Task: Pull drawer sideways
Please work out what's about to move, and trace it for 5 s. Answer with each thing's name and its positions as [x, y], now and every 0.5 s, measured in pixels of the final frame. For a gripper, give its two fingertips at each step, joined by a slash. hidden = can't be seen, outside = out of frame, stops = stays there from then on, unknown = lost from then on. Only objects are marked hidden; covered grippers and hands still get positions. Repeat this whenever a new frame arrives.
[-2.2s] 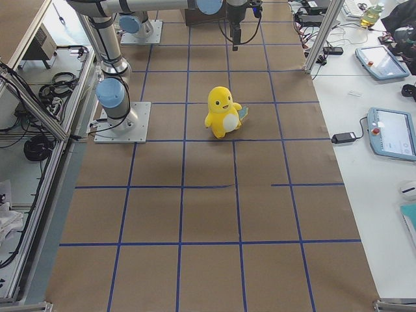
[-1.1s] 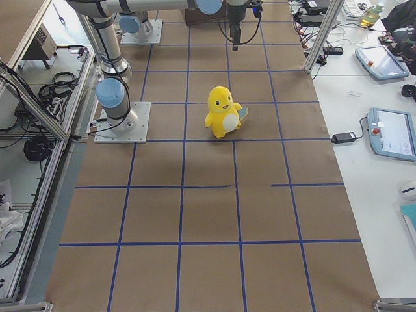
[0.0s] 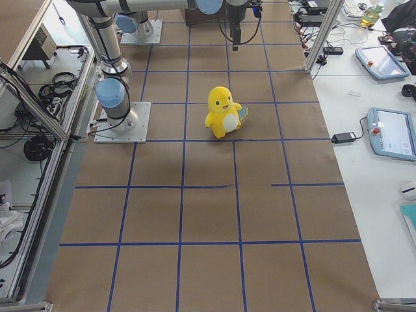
robot's left gripper: outside/[209, 13] outside/[211, 11] outside/[212, 5] stops

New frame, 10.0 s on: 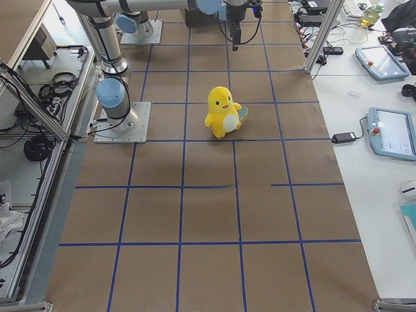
robot's left gripper: [216, 3]/[216, 6] [217, 4]/[216, 7] [217, 6]/[217, 9] [218, 7]/[217, 11] [218, 8]/[218, 11] [218, 8]/[218, 12] [218, 6]/[217, 14] [219, 4]/[217, 19] [220, 6]/[219, 20] outside/[219, 4] outside

